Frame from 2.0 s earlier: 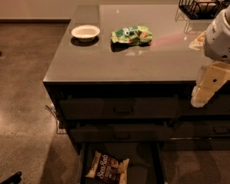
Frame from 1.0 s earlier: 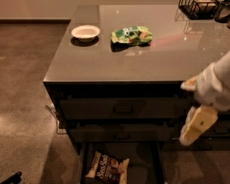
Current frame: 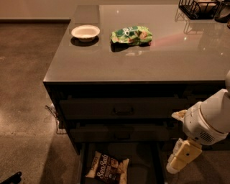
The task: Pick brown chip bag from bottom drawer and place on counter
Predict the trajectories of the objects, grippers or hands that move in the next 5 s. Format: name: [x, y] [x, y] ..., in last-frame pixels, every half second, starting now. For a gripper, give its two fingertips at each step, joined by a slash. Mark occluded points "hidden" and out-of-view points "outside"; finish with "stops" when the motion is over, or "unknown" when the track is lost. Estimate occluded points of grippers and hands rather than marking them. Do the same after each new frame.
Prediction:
robot gripper: [172, 115]/[170, 171] [164, 129]/[161, 176] [147, 153]/[145, 183] [142, 158]/[139, 183] [135, 160]/[131, 183] [127, 160]/[123, 183] [124, 162]/[119, 183] [122, 161]/[117, 183] [115, 158]/[110, 183] [108, 156]/[103, 183] [106, 154]/[100, 183]

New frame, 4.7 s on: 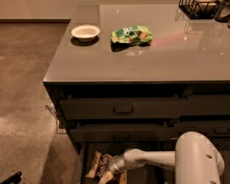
brown chip bag: [109, 170] [109, 170] [109, 170] [109, 170] [109, 170] [108, 171] [110, 167] [113, 159] [114, 157] [119, 150] [124, 140]
robot gripper: [106, 155]/[100, 183] [106, 154]/[100, 183] [107, 151]/[102, 181] [108, 150]/[103, 179] [107, 153]/[104, 175] [105, 159]/[104, 169] [106, 158]/[105, 162] [109, 153]/[109, 155] [111, 151]/[111, 153] [118, 144]/[118, 147] [124, 133]/[124, 136]

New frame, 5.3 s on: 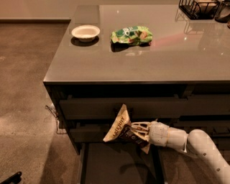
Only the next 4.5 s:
brown chip bag: [128, 131] [131, 128] [138, 116] [146, 100] [151, 86] [154, 69] [151, 45] [149, 32] [152, 26] [155, 22]
robot gripper: [128, 125]/[128, 128] [132, 122]/[132, 125] [140, 109]/[140, 112] [150, 92]/[150, 96] [155, 78]/[155, 83] [157, 60]/[157, 66] [152, 34]/[152, 42] [149, 19]/[148, 26] [150, 11]/[150, 18] [152, 5]/[151, 13]

